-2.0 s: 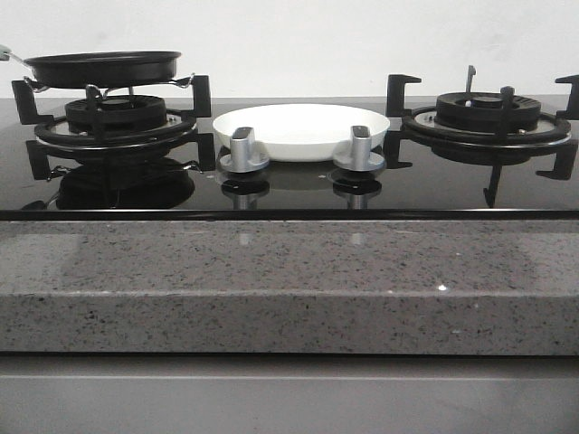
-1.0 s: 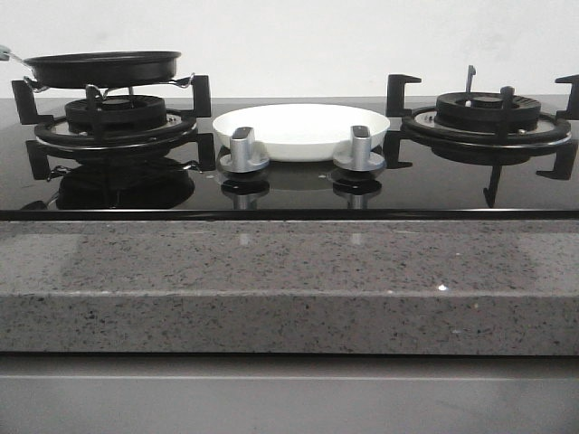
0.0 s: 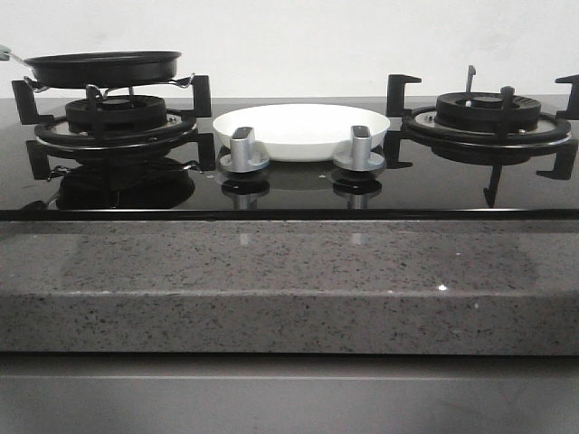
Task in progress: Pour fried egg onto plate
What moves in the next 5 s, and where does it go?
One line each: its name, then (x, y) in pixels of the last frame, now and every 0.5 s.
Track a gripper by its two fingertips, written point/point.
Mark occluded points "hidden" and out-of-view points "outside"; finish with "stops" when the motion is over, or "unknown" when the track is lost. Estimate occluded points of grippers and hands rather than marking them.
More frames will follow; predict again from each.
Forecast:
white plate: (301, 132) (301, 132) (301, 132) (301, 132) (301, 132) (301, 132) (301, 132) (296, 129) (289, 39) (292, 57) (297, 105)
robot's right gripper: outside outside outside outside (440, 40)/(478, 42) (396, 85)/(423, 90) (376, 123)/(399, 128) (379, 123)/(382, 124) (379, 52)/(381, 53) outside (417, 80)/(421, 81)

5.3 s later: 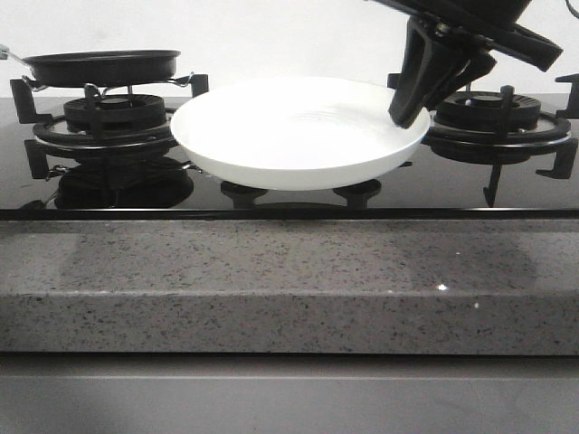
black frying pan: (100, 69) (100, 69) (100, 69) (100, 69) (100, 69) (100, 67) (100, 64) (98, 38) (110, 0) (172, 2) (233, 4)
fried egg: hidden hidden hidden hidden hidden hidden hidden (107, 56) hidden hidden (257, 8)
robot's left gripper: outside outside outside outside outside (2, 46)/outside (7, 31)/(11, 13) outside outside outside outside

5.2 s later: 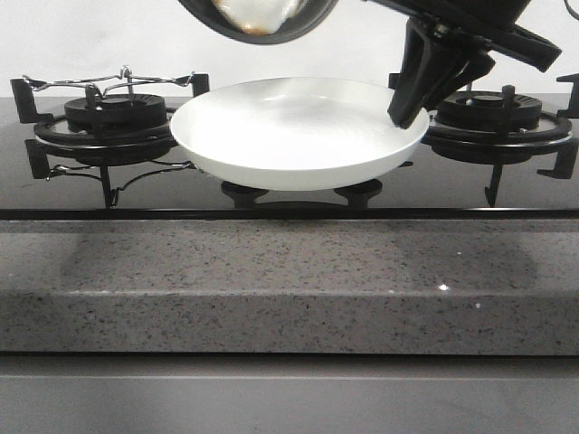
black frying pan: (257, 5) (257, 13) (188, 7) (91, 2) (101, 55) (100, 65) stops
fried egg: (257, 8) (296, 76) (305, 118) stops
robot's left gripper: outside outside outside outside (5, 10)/outside (6, 25)/outside outside outside outside outside outside

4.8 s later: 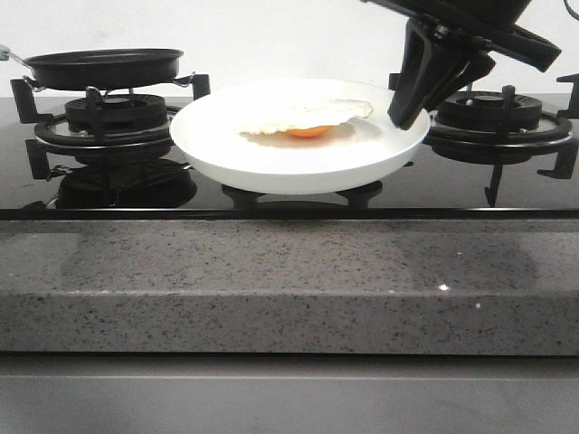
white plate: (300, 137) (299, 127) (293, 35) (294, 79) (298, 114) (309, 116) (309, 130) stops
fried egg: (305, 118) (304, 112) (297, 25) (299, 70) (303, 106) (313, 108) (314, 121) stops
robot's right gripper: (417, 113)/(420, 113) (416, 100)/(419, 101) (397, 30)/(400, 31) (387, 100)/(389, 101) (391, 109)/(394, 110) (399, 108)/(402, 109) (397, 120)/(405, 123) (391, 73)/(414, 82) outside outside outside

